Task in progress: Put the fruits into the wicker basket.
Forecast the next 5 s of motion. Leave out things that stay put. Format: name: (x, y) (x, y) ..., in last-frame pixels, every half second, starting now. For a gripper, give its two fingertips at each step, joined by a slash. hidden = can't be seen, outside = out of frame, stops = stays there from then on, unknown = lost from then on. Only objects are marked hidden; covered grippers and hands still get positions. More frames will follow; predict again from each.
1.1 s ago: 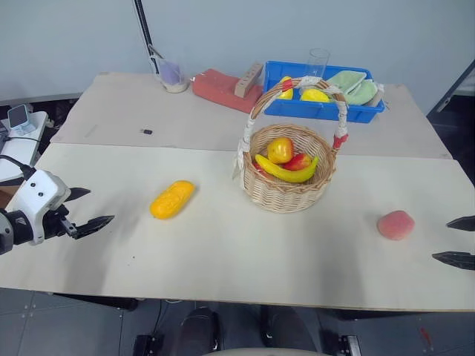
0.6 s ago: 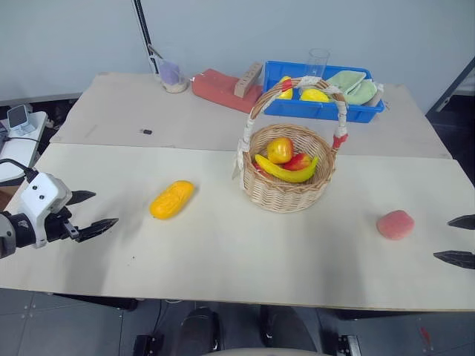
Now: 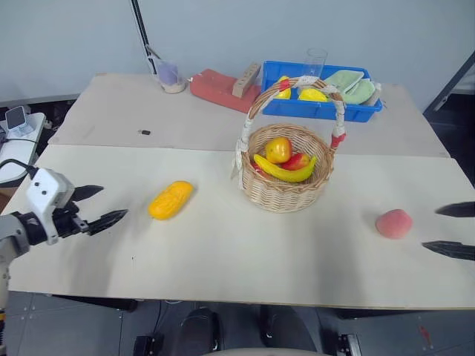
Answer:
orange-yellow papaya: (172, 200) (172, 200) (172, 199) (206, 184) (278, 162) (293, 170) (290, 175) stops
pink peach: (396, 225) (396, 225) (396, 225) (396, 225) (396, 225) (396, 225) (396, 225) (397, 225) (369, 212) (320, 191) (272, 170)
left gripper: (104, 188)/(128, 210) (142, 190)/(163, 207) (168, 193)/(185, 206) (201, 179)/(217, 196) (274, 148)/(286, 178) (294, 143)/(304, 180) (295, 181)/(291, 225) (292, 192)/(285, 237) (278, 188)/(273, 232) (256, 175)/(258, 218) (235, 163)/(242, 205)
right gripper: (435, 211)/(422, 244) (374, 189)/(368, 229) (335, 181)/(334, 224) (341, 181)/(336, 223) (356, 172)/(345, 214) (375, 176)/(355, 213) (419, 200)/(386, 220) (411, 212)/(381, 225) (380, 197)/(352, 210) (338, 167)/(311, 185) (297, 136)/(271, 160)

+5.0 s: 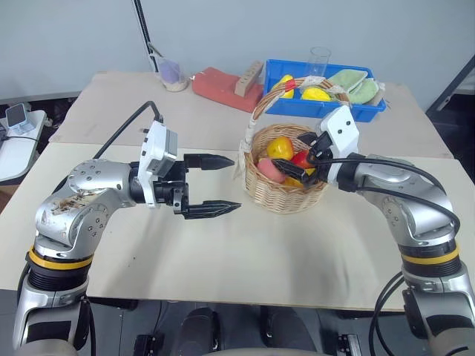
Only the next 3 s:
orange-yellow papaya: (290, 175) (288, 175) (286, 174) (294, 165) (316, 153) (338, 154) (338, 154)
pink peach: (272, 170) (267, 166) (265, 165) (274, 152) (300, 134) (324, 133) (324, 133)
wicker basket: (289, 157) (288, 157) (288, 156) (299, 147) (327, 136) (348, 137) (348, 137)
yellow banana: (294, 174) (292, 173) (291, 172) (301, 165) (325, 155) (347, 156) (347, 156)
yellow-orange round fruit: (281, 151) (278, 150) (276, 149) (290, 142) (323, 132) (346, 134) (346, 134)
red-yellow mango: (303, 160) (300, 160) (298, 159) (310, 154) (340, 149) (361, 151) (361, 151)
left gripper: (235, 163)/(242, 205) (239, 162)/(246, 203) (244, 160)/(252, 201) (245, 158)/(253, 199) (244, 155)/(253, 195) (227, 155)/(239, 191) (204, 159)/(220, 191)
right gripper: (297, 136)/(271, 160) (325, 141)/(299, 165) (351, 131)/(328, 143) (347, 129)/(338, 134) (374, 125)/(366, 129) (408, 138)/(388, 144) (429, 152)/(393, 163)

